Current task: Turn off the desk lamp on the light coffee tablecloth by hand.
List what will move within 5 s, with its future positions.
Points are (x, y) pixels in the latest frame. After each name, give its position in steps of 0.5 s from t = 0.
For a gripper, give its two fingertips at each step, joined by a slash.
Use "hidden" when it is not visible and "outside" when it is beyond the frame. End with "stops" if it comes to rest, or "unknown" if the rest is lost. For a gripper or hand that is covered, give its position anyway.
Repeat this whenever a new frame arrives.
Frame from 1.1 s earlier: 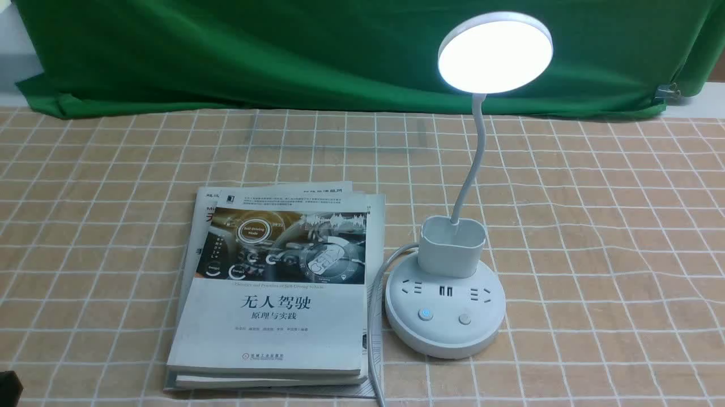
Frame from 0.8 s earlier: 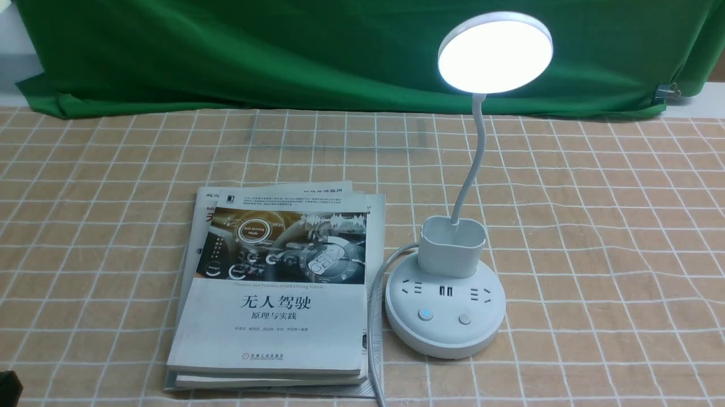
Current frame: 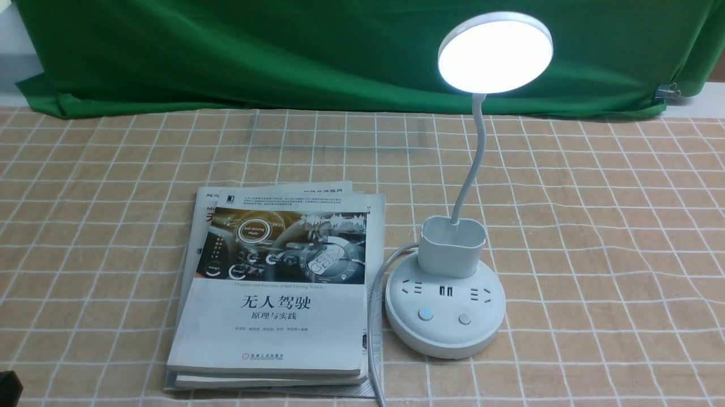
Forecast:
robot's right gripper: outside outside outside (664, 322)/(669, 321) (495, 321)/(499, 319) (467, 306)/(471, 304) (456, 326)/(460, 325) (462, 307)/(465, 306) (465, 309)/(469, 308) (465, 313)/(468, 312) (465, 307)/(469, 305)

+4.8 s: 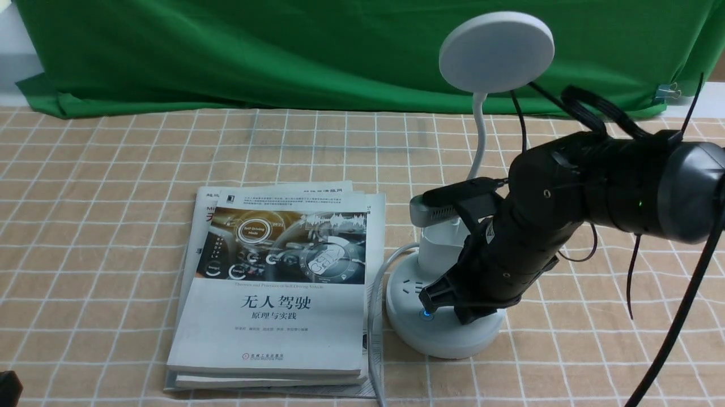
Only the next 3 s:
robot's right gripper: (464, 313)/(467, 312) (499, 300)/(503, 298) (595, 321)/(602, 318) (710, 311)/(712, 310) outside outside outside

